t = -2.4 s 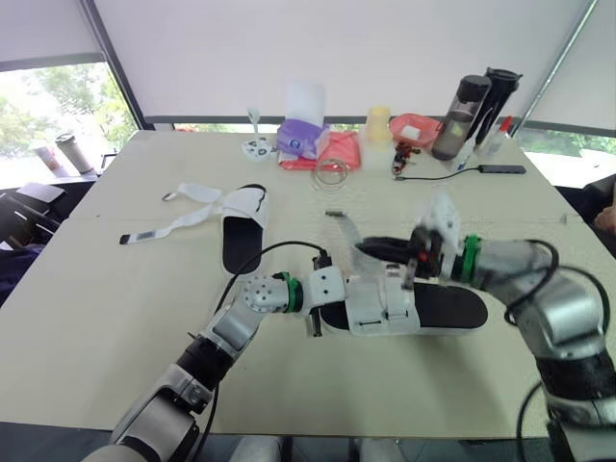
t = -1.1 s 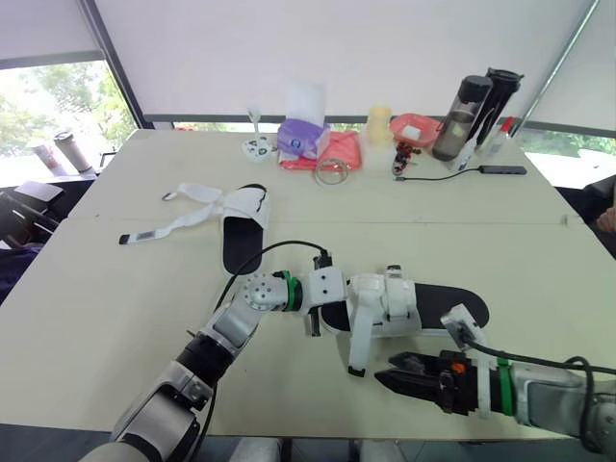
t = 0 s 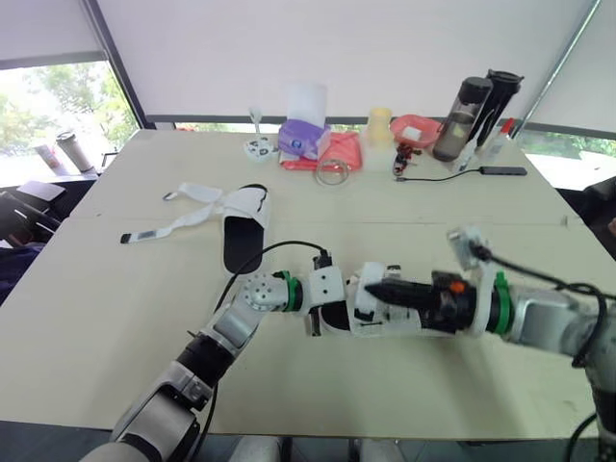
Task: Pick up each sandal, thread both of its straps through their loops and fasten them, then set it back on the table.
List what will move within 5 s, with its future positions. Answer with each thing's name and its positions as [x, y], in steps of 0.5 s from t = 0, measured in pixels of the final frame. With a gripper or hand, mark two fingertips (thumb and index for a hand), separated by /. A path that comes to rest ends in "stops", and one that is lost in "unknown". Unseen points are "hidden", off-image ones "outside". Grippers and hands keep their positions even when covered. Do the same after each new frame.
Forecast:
right gripper: [364, 287]/[369, 286] [367, 292]/[370, 290] [370, 295]/[372, 294] [367, 296]/[369, 294] [363, 297]/[366, 295] [363, 310]/[367, 308] [365, 318]/[369, 315] [367, 323]/[373, 317] [373, 337]/[384, 316] [379, 351]/[390, 320] [371, 344]/[379, 326]

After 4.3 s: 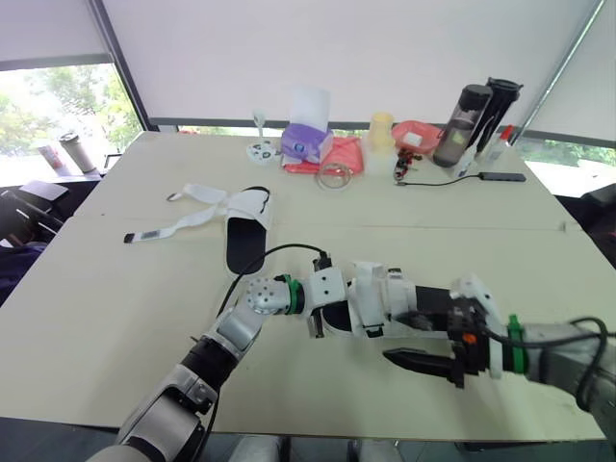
right gripper: [382, 353]/[395, 318] [374, 347]/[384, 324] [367, 341]/[372, 330] [365, 350]/[369, 347] [373, 384]/[378, 380] [370, 342]/[375, 339] [352, 277]/[356, 275] [357, 254]/[373, 241] [347, 271]/[358, 257] [349, 266]/[352, 264] [355, 263]/[357, 259]

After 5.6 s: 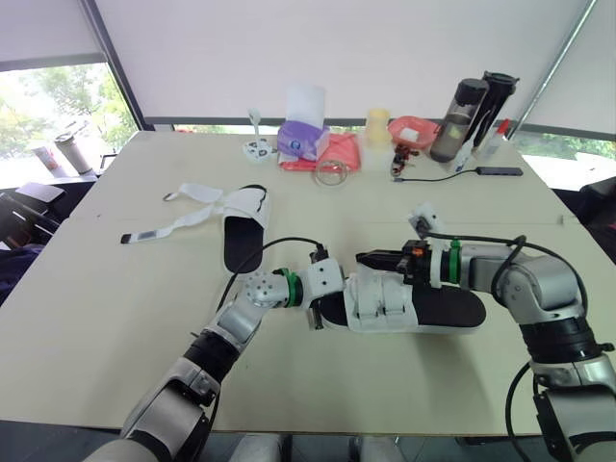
white sandal with black insole: [400, 303] [400, 303] [400, 303] [395, 302] [393, 301] [397, 301] [403, 288] [466, 247] [457, 252] [453, 255] [451, 255]
white sandal with black insole: [239, 226] [239, 226] [239, 226] [229, 228] [225, 227] [230, 222] [230, 222] [230, 222] [222, 226] stops
left gripper: [364, 291]/[364, 297] [364, 291]/[364, 297] [364, 291]/[364, 297] [342, 290]/[341, 297] [311, 285]/[316, 303] [286, 277]/[300, 312] [290, 279]/[305, 313] [309, 258]/[326, 293] [315, 250]/[335, 282] [310, 252]/[330, 281] [278, 239]/[305, 264]
right gripper: [355, 258]/[358, 255] [357, 266]/[362, 263] [359, 261]/[379, 238] [395, 264]/[409, 250] [402, 286]/[413, 283] [373, 291]/[386, 299] [383, 271]/[392, 280] [464, 206]/[459, 224] [459, 213]/[453, 229] [454, 213]/[453, 237] [399, 262]/[414, 273]
human hand: outside [561, 199]/[554, 195] [562, 201]/[555, 197] [555, 192]/[547, 187] [555, 186]/[547, 181] [566, 187]/[558, 182] [565, 188]/[557, 183] [565, 188]/[557, 182] [551, 180]/[544, 174] stops

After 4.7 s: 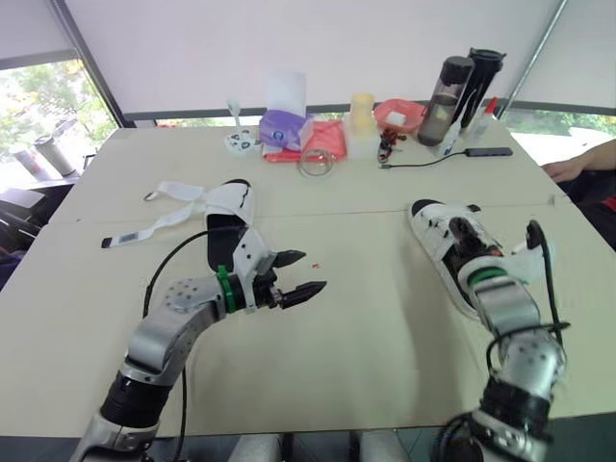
white sandal with black insole: [221, 226] [221, 226] [230, 222] [230, 222] [228, 222] [233, 222] [258, 262] [282, 300] stops
left gripper: [307, 254]/[327, 283] [259, 228]/[290, 252] [204, 196]/[211, 207] [224, 182]/[229, 201] [230, 183]/[234, 202] [243, 192]/[241, 207] [275, 246]/[266, 253] [301, 296]/[290, 296] [310, 289]/[297, 295] [293, 270]/[284, 291] [244, 241]/[249, 272]
right gripper: [453, 218]/[455, 243] [363, 292]/[386, 294] [320, 270]/[348, 244] [319, 264]/[350, 236] [321, 258]/[354, 232] [336, 254]/[371, 230] [359, 253]/[393, 232] [368, 257]/[402, 238] [362, 260]/[396, 241] [361, 260]/[393, 240] [357, 256]/[387, 237]
human hand: [555, 181]/[548, 175] [547, 183]/[538, 177] [570, 192]/[560, 183] [564, 189]/[555, 182] [560, 186]/[552, 181] [560, 185]/[552, 181] [562, 186]/[553, 182] [563, 187]/[555, 184] [564, 187]/[556, 184] [562, 185]/[553, 182] [558, 186]/[549, 181]

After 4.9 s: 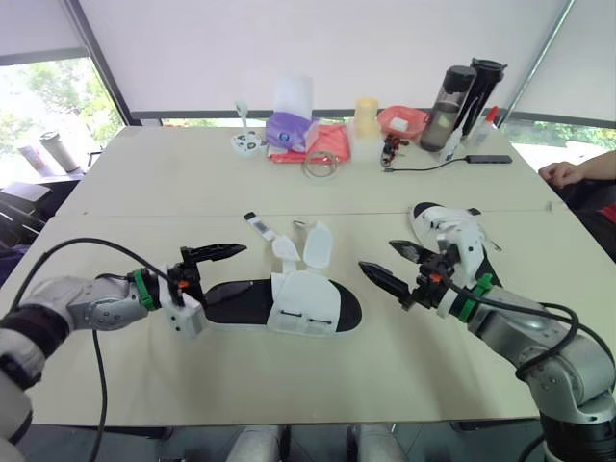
left gripper: [247, 247]/[254, 283] [232, 214]/[228, 227] [233, 229]/[226, 239] [243, 235]/[234, 246] [269, 228]/[257, 246] [285, 219]/[271, 243] [287, 210]/[271, 236] [280, 216]/[274, 226] [300, 243]/[296, 247] [290, 241]/[288, 259] [271, 230]/[271, 269]
right gripper: [358, 262]/[389, 242] [351, 234]/[377, 220] [349, 272]/[363, 270] [344, 299]/[349, 305] [332, 309]/[335, 316] [324, 315]/[326, 322] [322, 313]/[323, 320] stops
human hand: [559, 187]/[550, 182] [555, 181]/[545, 177] [557, 183]/[547, 179] [557, 185]/[547, 180] [553, 185]/[543, 180] [551, 187]/[542, 182] [552, 192]/[544, 187] [550, 188]/[541, 184] [550, 188]/[541, 184] [548, 190]/[540, 186] [547, 193]/[539, 189]

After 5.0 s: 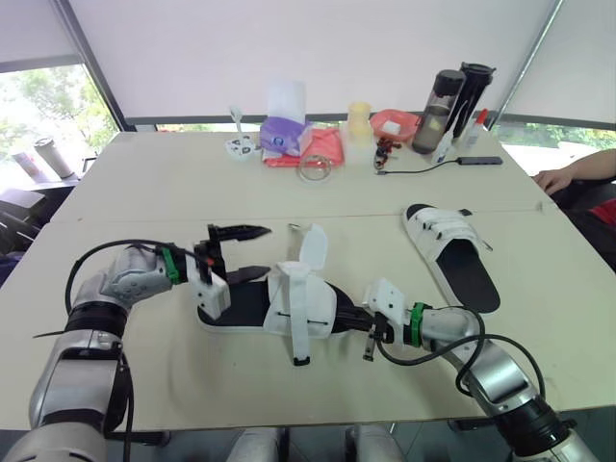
left gripper: [271, 230]/[271, 269] [245, 247]/[269, 277] [267, 292]/[288, 323] [289, 336]/[308, 369] [305, 336]/[309, 341] [299, 316]/[299, 318] [290, 279]/[289, 282] [286, 278]/[285, 281] [292, 283]/[291, 286] [292, 291]/[291, 294] [294, 300]/[292, 303]
human hand: [547, 193]/[539, 189] [542, 192]/[533, 187] [545, 194]/[536, 189] [548, 196]/[539, 191] [548, 196]/[539, 191] [546, 196]/[537, 190] [542, 195]/[533, 190] [564, 195]/[552, 192] [609, 208]/[600, 203] stops

